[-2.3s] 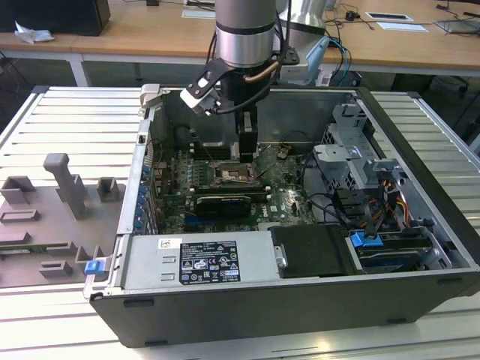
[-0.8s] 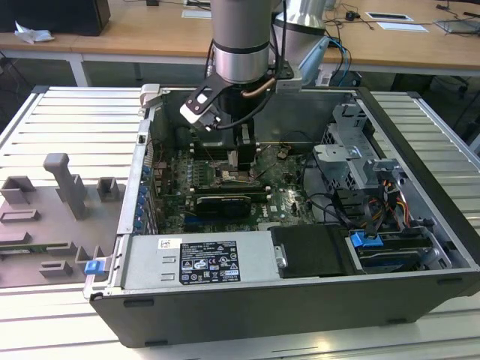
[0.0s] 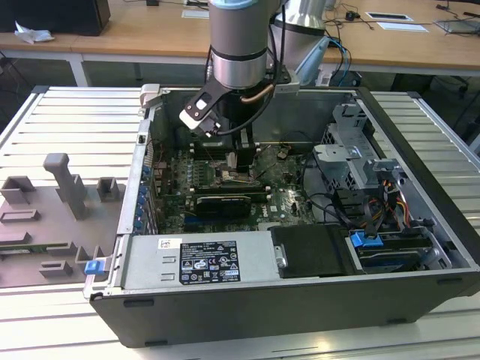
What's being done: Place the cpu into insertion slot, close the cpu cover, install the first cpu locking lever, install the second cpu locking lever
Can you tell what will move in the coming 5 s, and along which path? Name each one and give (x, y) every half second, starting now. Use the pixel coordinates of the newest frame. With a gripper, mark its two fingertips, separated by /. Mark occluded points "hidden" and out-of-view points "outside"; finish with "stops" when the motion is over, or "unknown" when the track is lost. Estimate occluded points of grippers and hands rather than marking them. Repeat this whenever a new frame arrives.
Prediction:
square silver CPU: (239, 160) (238, 162) (237, 164) (236, 165) (235, 166) (234, 168) stops
gripper: (242, 173)/(239, 156) (241, 175)/(238, 158) (239, 177)/(236, 160) (237, 175)/(234, 159) (236, 177)/(233, 161) (235, 180)/(233, 164) stops

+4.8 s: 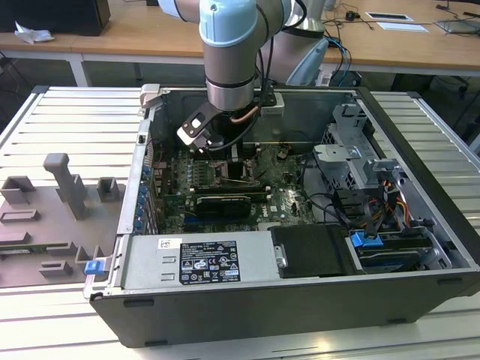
gripper: (235, 183)/(233, 167) (235, 183)/(233, 166) (235, 183)/(233, 165) (235, 181)/(233, 162) (235, 176)/(234, 164) (235, 171)/(234, 168) (235, 168)/(235, 168) (235, 167)/(235, 167) (235, 165)/(235, 165) (235, 163)/(235, 163) (238, 163)/(238, 163)

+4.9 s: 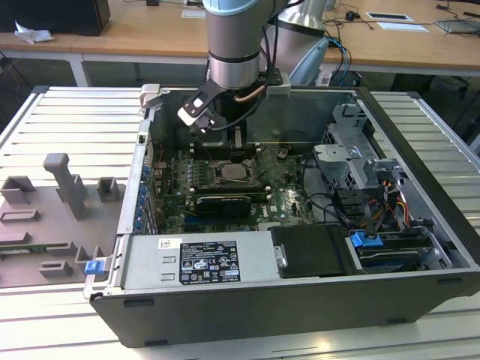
gripper: (238, 163)/(238, 163) (239, 155)/(239, 155) (240, 151)/(240, 150) (249, 151)/(249, 150) (259, 151)/(259, 150) (267, 150)/(267, 150) (276, 151)/(276, 150) (279, 151)/(279, 151) (280, 151)/(280, 151) stops

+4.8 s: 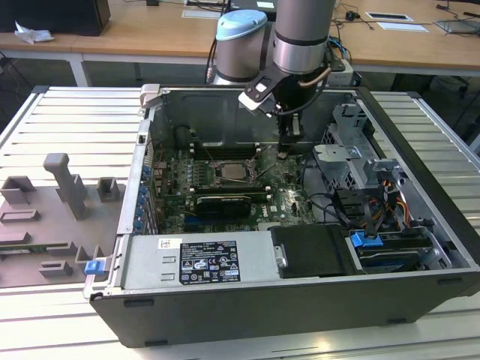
metal CPU socket cover: (263, 162) (261, 162) (259, 161) (258, 161) (257, 160) stops
gripper: (283, 152)/(283, 152) (282, 156)/(282, 155) (277, 156)/(277, 156) (275, 156)/(275, 156) (273, 156)/(273, 156) (272, 156)/(272, 156) (271, 156)/(271, 156) stops

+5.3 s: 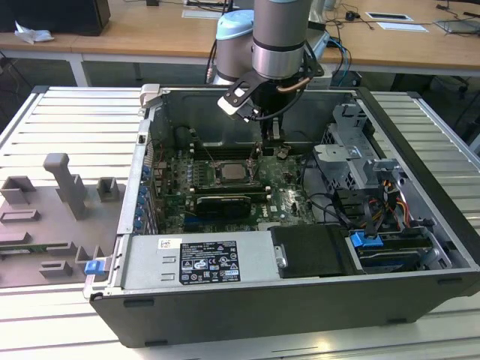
metal CPU socket cover: (253, 159) (252, 159) (252, 159) (251, 159) (251, 159) (250, 159) (250, 159) (242, 165) (234, 171) stops
gripper: (267, 156)/(267, 156) (266, 156)/(266, 156) (265, 156)/(265, 156) (265, 156)/(265, 156) (264, 156)/(264, 156) (262, 156)/(262, 156) (261, 156)/(261, 156) (260, 156)/(260, 156) (259, 156)/(259, 156) stops

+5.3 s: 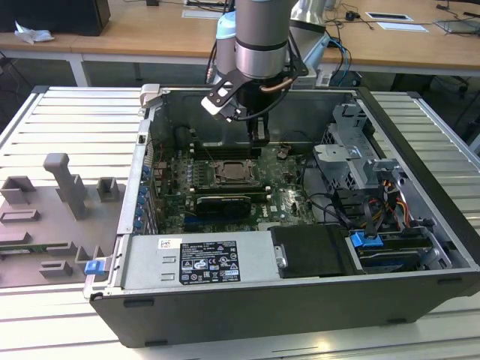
gripper: (255, 156)/(255, 156) (254, 156)/(254, 156) (253, 156)/(252, 156) (251, 156)/(251, 156) (249, 156)/(249, 156) (243, 157)/(243, 156) (238, 157)/(238, 156) (236, 157)/(236, 156) (234, 157)/(234, 156) stops

